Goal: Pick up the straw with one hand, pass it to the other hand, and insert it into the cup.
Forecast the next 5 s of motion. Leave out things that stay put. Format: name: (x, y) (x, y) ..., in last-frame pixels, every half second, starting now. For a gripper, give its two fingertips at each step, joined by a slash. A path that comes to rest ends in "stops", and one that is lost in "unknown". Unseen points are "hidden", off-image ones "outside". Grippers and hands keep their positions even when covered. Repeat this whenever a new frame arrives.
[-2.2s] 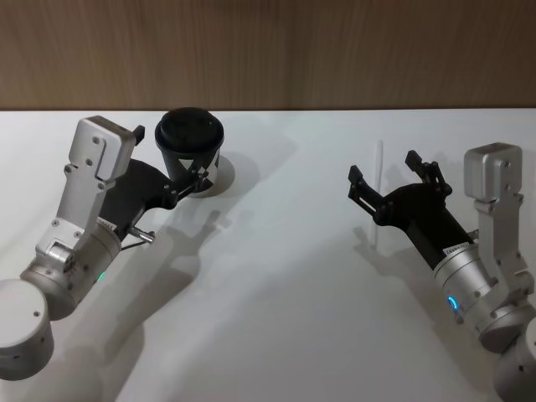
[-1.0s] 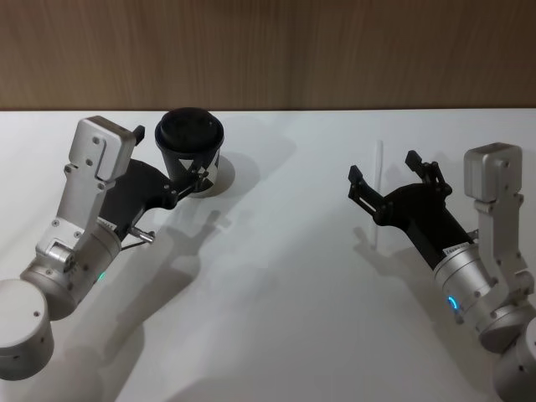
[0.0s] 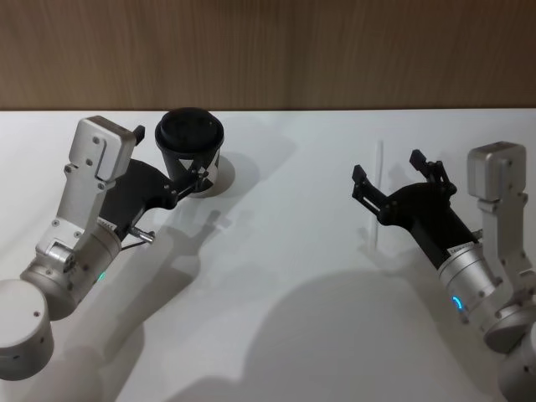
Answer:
robot's right gripper: (359, 169)/(415, 153) (392, 180)/(450, 165) (396, 195)/(453, 178) (382, 206)/(435, 188) (382, 206)/(435, 192) (377, 208)/(429, 194) (368, 210)/(419, 194) (363, 217)/(413, 199) (365, 217)/(410, 201) (373, 217)/(397, 209) (380, 221)/(389, 218)

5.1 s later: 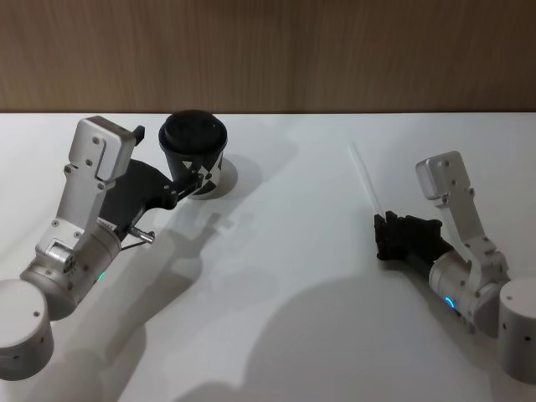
white plastic straw: (372, 193) (374, 190) (386, 174) (387, 123) (386, 60) (376, 35) (333, 45) (290, 55) (271, 59) (260, 60) (259, 61)
robot's left gripper: (142, 129)/(198, 158) (142, 129)/(198, 158) (142, 129)/(198, 158) (142, 129)/(198, 158) (142, 129)/(198, 158) (142, 129)/(198, 158) (142, 129)/(198, 157) (142, 129)/(198, 158) (142, 129)/(198, 158) (147, 121)/(203, 150) (167, 98)/(222, 128)
robot's right gripper: (382, 222)/(390, 219) (392, 222)/(397, 221) (405, 211)/(407, 210) (410, 164)/(412, 163) (412, 108)/(415, 107) (403, 69)/(405, 68) (365, 72)/(367, 70) (319, 91)/(321, 89) (302, 96)/(303, 94) (297, 98)/(298, 97) (295, 99)/(297, 97)

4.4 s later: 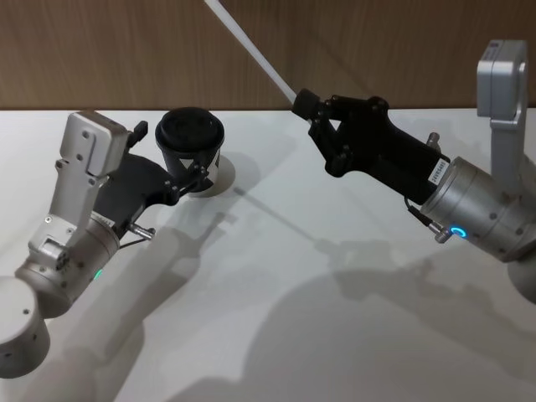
robot's left gripper: (146, 123)/(202, 153) (164, 103)/(219, 134) (182, 76)/(234, 106) (198, 53)/(243, 77) (205, 52)/(241, 61) (222, 55)/(251, 59) (234, 51)/(259, 55) (243, 44)/(266, 47) (247, 37)/(270, 40) (254, 33)/(266, 34) (256, 37)/(259, 38)

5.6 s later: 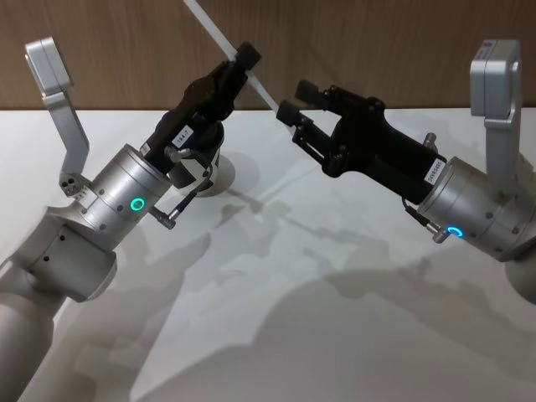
white plastic straw: (239, 64) (224, 67) (202, 65) (185, 54) (194, 50) (195, 49) (194, 50) (192, 47) (192, 46) (191, 49) (190, 54)
robot's left gripper: (251, 48)/(252, 48) (241, 49)/(242, 50) (200, 37)/(202, 38) (183, 21)/(185, 21) (195, 17)/(197, 18) (199, 21)/(201, 22) (199, 24)/(201, 25) (196, 23)/(198, 25) (198, 22)/(200, 23) (196, 26)/(198, 27) (195, 31)/(197, 32)
robot's right gripper: (283, 104)/(299, 87) (272, 116)/(308, 76) stops

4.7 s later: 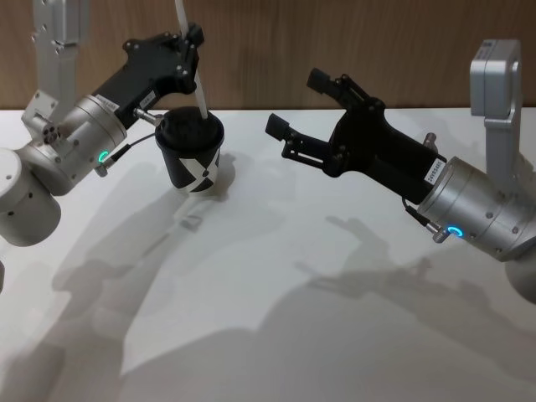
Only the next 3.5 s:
white plastic straw: (190, 51) (190, 55) (189, 59) (193, 66) (197, 82) (199, 89) (201, 92) (202, 95)
robot's left gripper: (195, 28)/(198, 29) (194, 33)/(196, 34) (194, 39)/(196, 40) (198, 45)/(200, 46) (201, 48)/(215, 54) (189, 50)/(225, 67) (162, 60)/(212, 84) (167, 85)/(216, 109)

